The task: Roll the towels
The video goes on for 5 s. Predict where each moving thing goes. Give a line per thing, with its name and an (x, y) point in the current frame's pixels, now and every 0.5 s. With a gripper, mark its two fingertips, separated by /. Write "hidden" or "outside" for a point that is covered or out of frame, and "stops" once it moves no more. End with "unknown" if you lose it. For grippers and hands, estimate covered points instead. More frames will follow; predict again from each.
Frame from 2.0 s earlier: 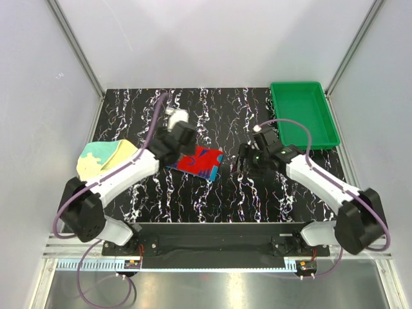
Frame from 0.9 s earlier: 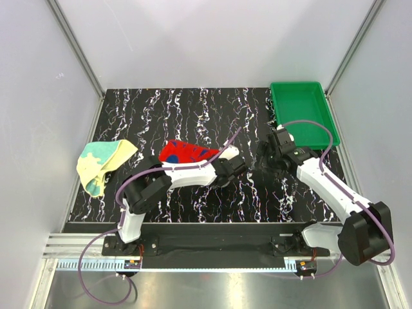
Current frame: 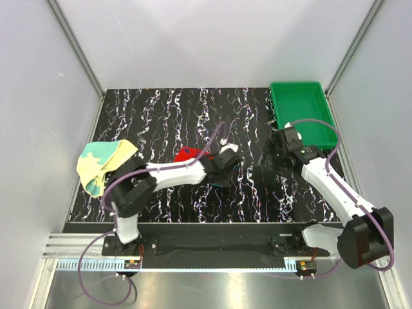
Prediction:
red and blue towel: (203, 166) (205, 165) (203, 165) (200, 165) (198, 164) (196, 163) (195, 163) (195, 163) (196, 163) (201, 167) (208, 173)
left gripper: (222, 185)/(226, 182) (216, 180)/(220, 176) (209, 180)/(212, 177) (205, 181)/(209, 178) (204, 182)/(209, 174) (205, 175)/(213, 168) (215, 188)/(222, 180) (213, 188)/(219, 181) (211, 187)/(216, 182) (213, 188)/(217, 185) (218, 190)/(221, 187)
right gripper: (260, 164)/(270, 169) (249, 162)/(259, 167) (230, 160)/(236, 165) (215, 159)/(218, 162) (211, 161)/(214, 164) (211, 161)/(214, 164) (211, 161)/(214, 164) (211, 161)/(214, 164) (215, 156)/(221, 161) (223, 152)/(232, 159) (232, 155)/(243, 161)

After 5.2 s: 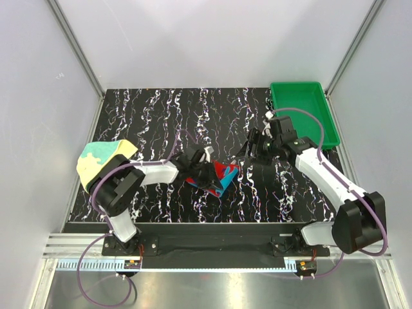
red and blue towel: (211, 176) (207, 175) (203, 174) (199, 173) (196, 173) stops
left gripper: (220, 191)/(223, 188) (217, 190)/(220, 186) (214, 189)/(217, 184) (209, 188)/(213, 181) (204, 179)/(212, 172) (209, 183)/(217, 176) (213, 193)/(220, 185) (214, 199)/(221, 192) (210, 201)/(218, 195) (207, 203)/(213, 197) (206, 203)/(210, 199)
right gripper: (236, 156)/(248, 162) (227, 162)/(235, 166) (217, 168)/(222, 171) (210, 170)/(214, 173) (208, 170)/(212, 173) (208, 170)/(212, 173) (207, 170)/(211, 173) (205, 169)/(209, 173) stops

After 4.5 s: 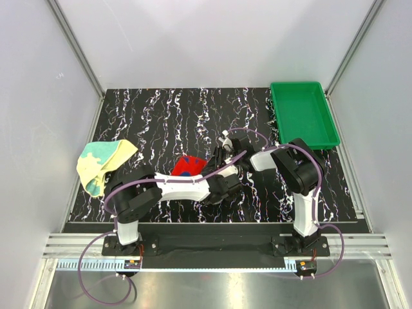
red and blue towel: (194, 174) (193, 174) (195, 177) (195, 180) (194, 182) (190, 183) (187, 183) (185, 183) (185, 183) (189, 182) (206, 177)
left gripper: (207, 203)/(213, 198) (206, 203)/(210, 200) (206, 204)/(210, 200) (204, 199)/(208, 195) (202, 195)/(205, 191) (197, 194)/(200, 191) (191, 196)/(194, 192) (190, 196)/(193, 192) (191, 195)/(194, 191) (188, 190)/(195, 184) (196, 182)/(204, 175)
right gripper: (203, 169)/(207, 173) (203, 170)/(209, 173) (226, 154)/(236, 161) (223, 160)/(233, 166) (220, 165)/(231, 170) (203, 174)/(213, 179) (197, 175)/(206, 179) (192, 181)/(202, 185) (192, 181)/(200, 184) (197, 180)/(203, 182) (217, 174)/(221, 177)

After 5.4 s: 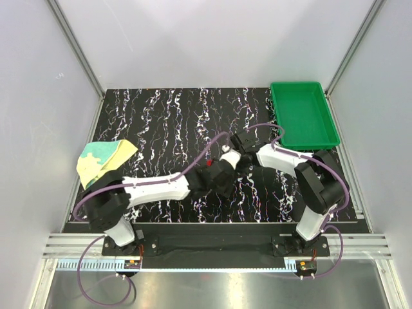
red and blue towel: (218, 175) (222, 175) (223, 174) (222, 173) (217, 173) (209, 171) (205, 172) (201, 174) (199, 176) (196, 178) (198, 168)
left gripper: (227, 197)/(234, 189) (231, 201)/(238, 193) (230, 199)/(235, 193) (228, 198)/(232, 193) (220, 195)/(223, 191) (209, 189)/(212, 186) (204, 190)/(207, 186) (201, 191)/(203, 187) stops
right gripper: (231, 169)/(235, 171) (235, 163)/(239, 166) (235, 161)/(240, 164) (239, 158)/(246, 162) (243, 155)/(254, 161) (236, 158)/(247, 165) (220, 164)/(231, 172) (206, 169)/(213, 176) (198, 169)/(207, 176) (195, 175)/(202, 178) (194, 163)/(200, 166)

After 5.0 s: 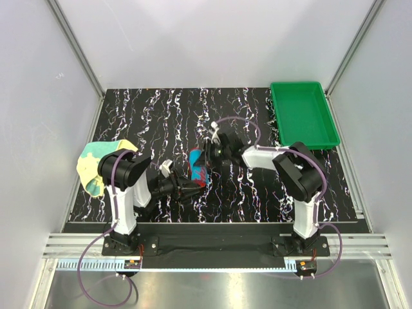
red and blue towel: (198, 168) (237, 118) (277, 107) (295, 105) (296, 101) (300, 96) (306, 90) (301, 94) (299, 97) stops
left gripper: (198, 193)/(202, 187) (200, 194)/(202, 187) (204, 196)/(205, 190) (198, 198)/(199, 191) (192, 199)/(194, 191) (193, 198)/(194, 191) (194, 198)/(195, 190) (194, 198)/(195, 190) (194, 198)/(196, 191) (194, 198)/(196, 191) (194, 195)/(195, 183)
right gripper: (194, 163)/(200, 165) (236, 113)/(242, 117) (278, 103)/(282, 108) (296, 101)/(300, 107) (296, 99)/(300, 105) (299, 95)/(303, 100) (305, 90)/(310, 92) (301, 94)/(306, 97) (298, 97)/(305, 98) (298, 97)/(308, 95) (298, 93)/(312, 94)

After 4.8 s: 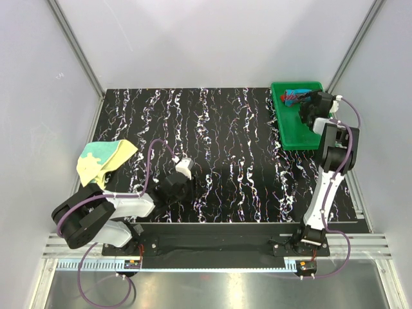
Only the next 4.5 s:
yellow and mint towel: (103, 163) (103, 163) (103, 163) (103, 163) (103, 163) (104, 161) (116, 159) (165, 157) (191, 156) (191, 156)
left gripper: (194, 198)/(196, 191) (193, 188)/(194, 169) (164, 155)/(171, 144) (143, 147)/(153, 139) (135, 152)/(145, 144) (133, 151)/(140, 146) (144, 151)/(149, 147) (191, 157)/(200, 155) (191, 163)/(202, 158) (161, 173)/(171, 166)
right gripper: (297, 98)/(312, 92) (299, 83)/(313, 99) (262, 125)/(276, 136) (245, 148)/(260, 157) (245, 156)/(260, 163) (246, 159)/(260, 166) (246, 160)/(261, 167) (248, 161)/(262, 168) (242, 160)/(256, 167) (224, 161)/(239, 168)

